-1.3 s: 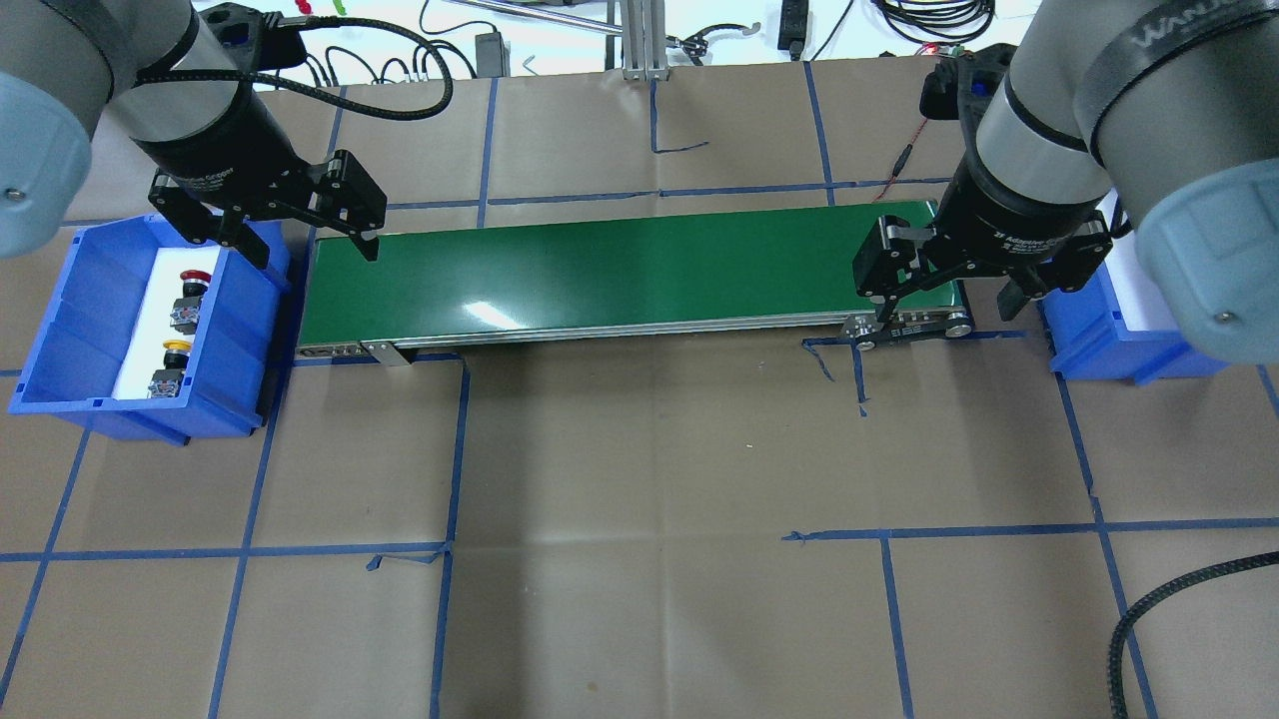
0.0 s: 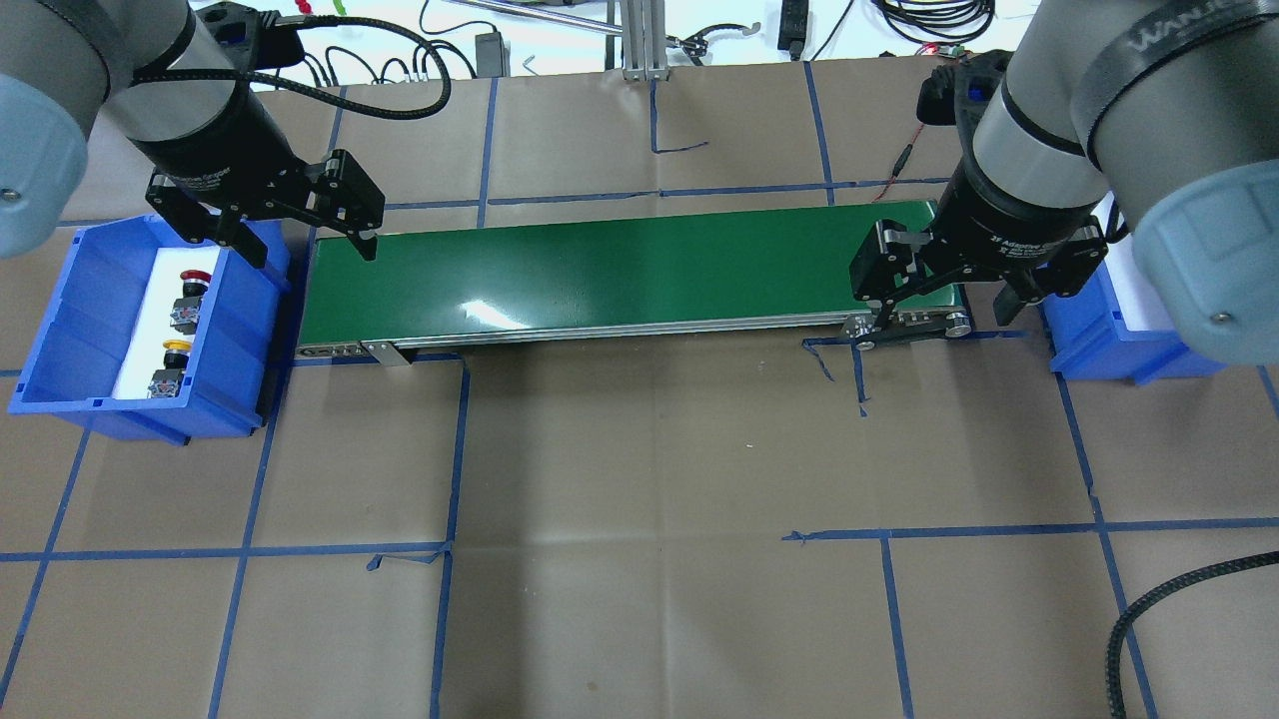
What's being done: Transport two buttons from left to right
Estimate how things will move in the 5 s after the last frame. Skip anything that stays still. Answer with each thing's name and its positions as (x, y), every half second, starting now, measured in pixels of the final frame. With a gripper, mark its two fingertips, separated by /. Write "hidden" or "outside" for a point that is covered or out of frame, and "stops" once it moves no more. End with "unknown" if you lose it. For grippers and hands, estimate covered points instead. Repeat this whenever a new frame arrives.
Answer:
robot's left gripper: (269, 260)/(369, 251) (223, 248)/(323, 240) (46, 273)/(143, 260) outside/(64, 282) (8, 295)/(90, 285) (54, 313)/(132, 304) (98, 340)/(171, 332) (122, 358)/(192, 352) (127, 362)/(196, 357) (134, 366)/(202, 361) (141, 369)/(207, 364)

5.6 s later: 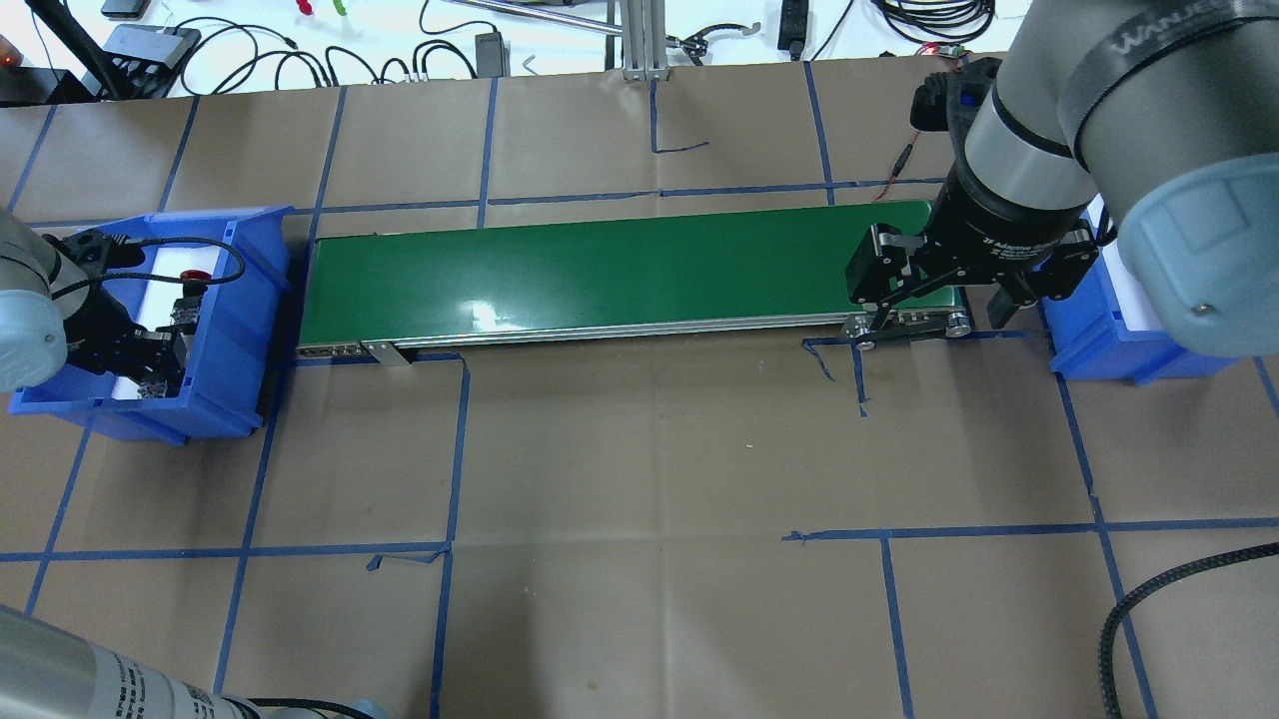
yellow-capped push button: (170, 367) (148, 316) (127, 264) (105, 213) (259, 210) (334, 249) (364, 276) (383, 283) (401, 281) (418, 280) (436, 278)
robot's left gripper: (143, 379)/(188, 376) (122, 354)/(154, 353) (40, 289)/(77, 287) (88, 210)/(126, 211) (256, 209)/(292, 208) (331, 247)/(363, 246) (353, 281)/(384, 281) (339, 270)/(399, 270) (291, 212)/(369, 211) (220, 190)/(310, 189) (111, 209)/(198, 208)

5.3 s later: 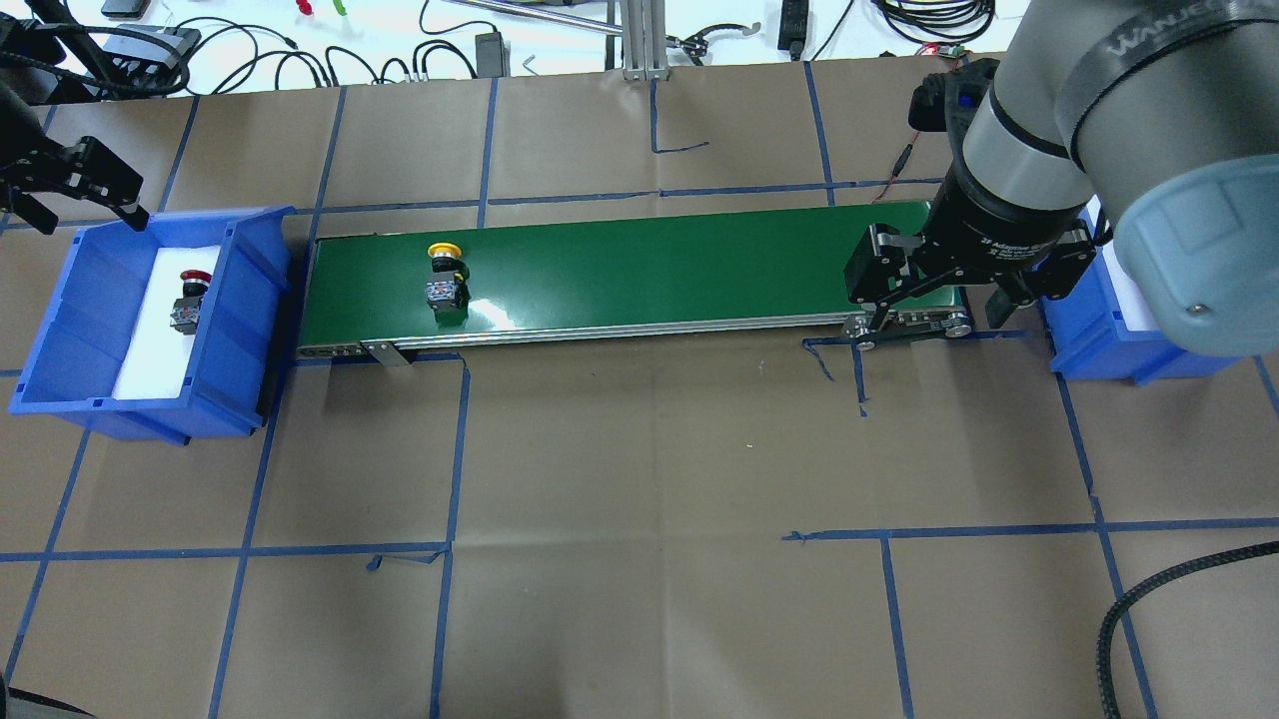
yellow-capped push button: (446, 278) (464, 277) (479, 276) (496, 274) (514, 273) (530, 272) (548, 271) (566, 270) (582, 268) (601, 267) (618, 265)
red-capped push button: (190, 300) (190, 300) (190, 300) (190, 300) (190, 300) (190, 300) (190, 300) (189, 300) (180, 296) (158, 279) (116, 247)
robot's left gripper: (55, 226)/(140, 223) (42, 244)/(121, 241) (101, 257)/(171, 253) (123, 263)/(189, 260) (154, 286)/(216, 282) (166, 300)/(228, 297) (160, 296)/(222, 293) (176, 296)/(211, 294) (174, 290)/(197, 288) (154, 272)/(178, 271) (110, 241)/(135, 239)

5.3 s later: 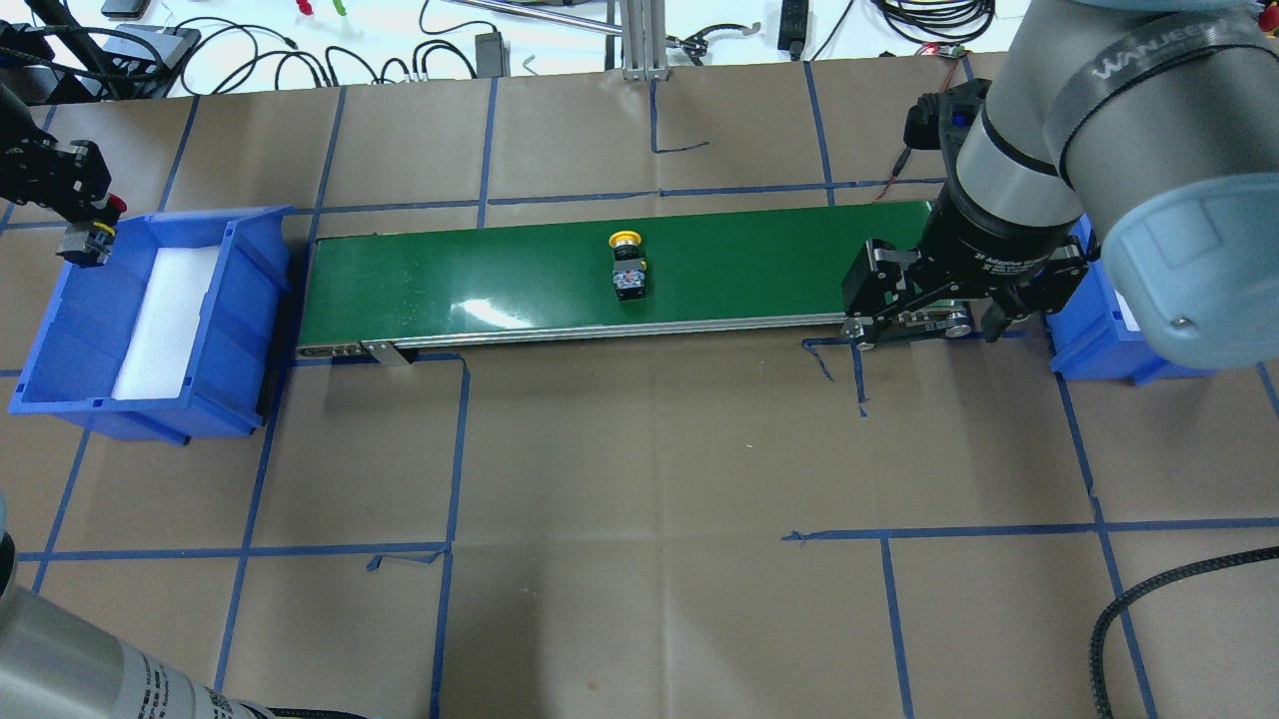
yellow-capped push button: (627, 264) (645, 264) (664, 262) (683, 261) (701, 260) (719, 258) (737, 258) (758, 256) (774, 256) (792, 254) (806, 254)
red-capped push button: (92, 230) (148, 205) (213, 225) (280, 250) (340, 274) (354, 276) (372, 278) (390, 275) (406, 274) (424, 274) (442, 273)
robot's left gripper: (85, 220)/(112, 218) (137, 194)/(164, 192) (242, 190)/(269, 188) (311, 240)/(336, 237) (331, 267)/(356, 265) (317, 253)/(364, 249) (272, 219)/(349, 213) (250, 227)/(341, 216) (263, 243)/(365, 229) (270, 259)/(371, 244) (279, 256)/(378, 241)
robot's right gripper: (874, 334)/(981, 334) (874, 334)/(982, 334) (874, 334)/(981, 334) (873, 336)/(981, 335) (871, 308)/(976, 308) (838, 262)/(928, 262) (803, 223)/(882, 227) (790, 206)/(866, 211) (782, 222)/(856, 227) (773, 241)/(845, 245) (775, 253)/(841, 256)

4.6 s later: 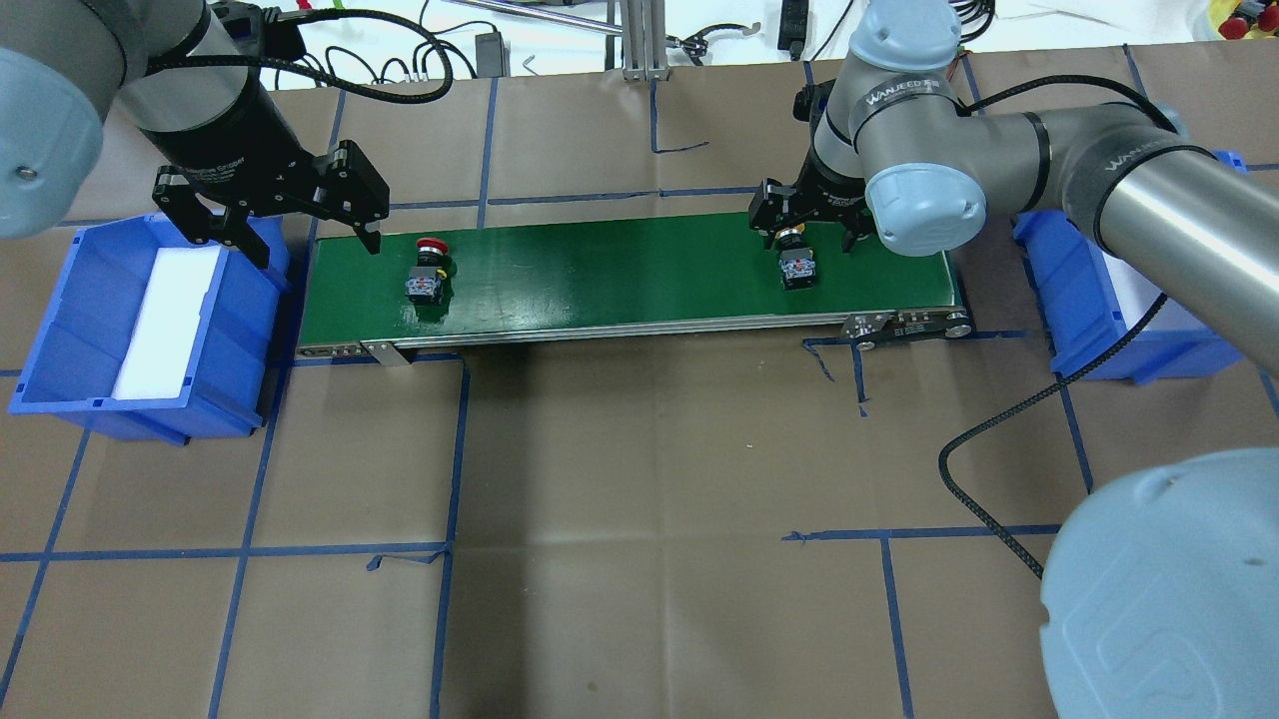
yellow-capped push button: (795, 254) (809, 254) (823, 251) (922, 189) (1090, 123) (1222, 140) (1223, 204) (1190, 267) (1161, 296) (1142, 301) (1139, 302)
red-capped push button: (428, 274) (446, 272) (471, 270) (488, 269) (505, 268) (521, 268) (539, 266) (556, 264) (574, 264) (591, 262) (607, 260)
robot's right gripper: (772, 244)/(844, 247) (778, 256)/(838, 258) (802, 267)/(833, 267) (875, 179)/(910, 181) (1052, 121)/(1091, 123) (1181, 148)/(1220, 148) (1188, 208)/(1224, 209) (1160, 279)/(1194, 280) (1136, 306)/(1168, 307) (1120, 303)/(1176, 306) (1139, 252)/(1218, 253)

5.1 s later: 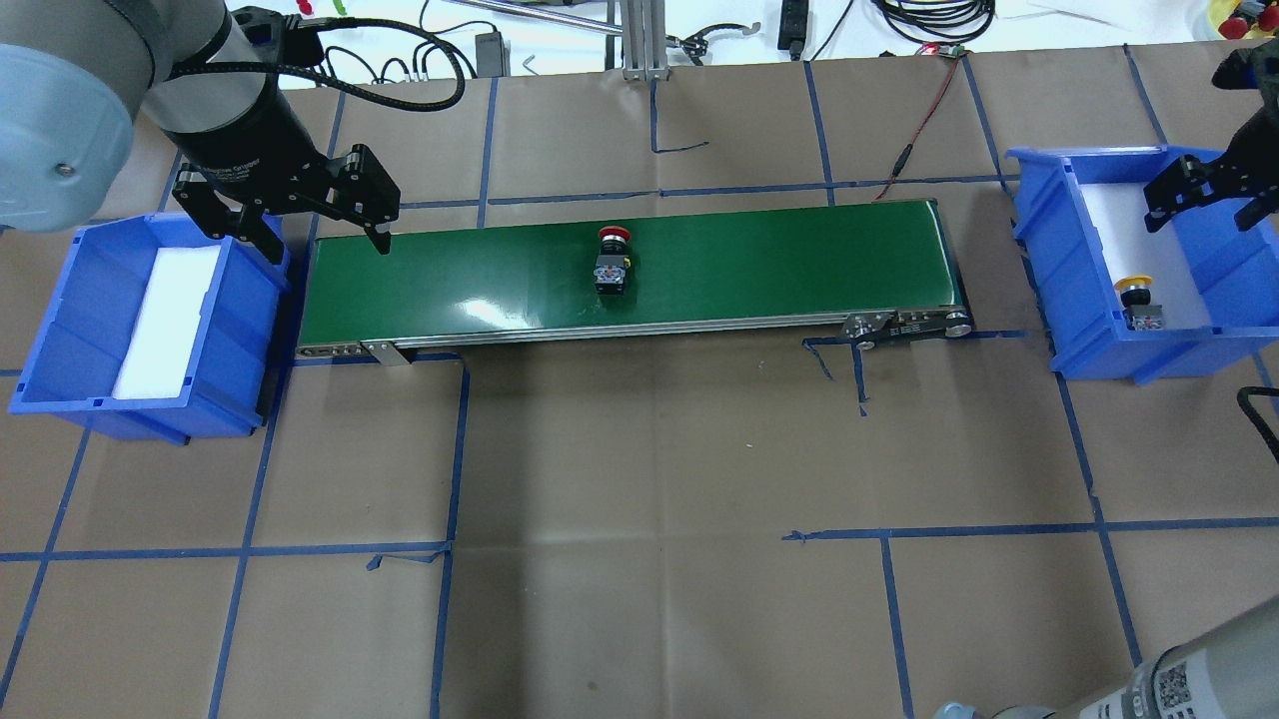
red-capped push button: (611, 260) (630, 259) (648, 258) (666, 257) (684, 256) (701, 254) (721, 254) (739, 253) (757, 250) (773, 240) (789, 231)
robot's right gripper: (1152, 227)/(1236, 227) (1143, 120)/(1237, 111) (1011, 98)/(1105, 101) (889, 139)/(981, 147) (828, 181)/(914, 187) (787, 210)/(867, 218) (769, 211)/(845, 221) (746, 208)/(818, 220) (729, 238)/(799, 250) (735, 261)/(799, 272) (767, 254)/(803, 258)

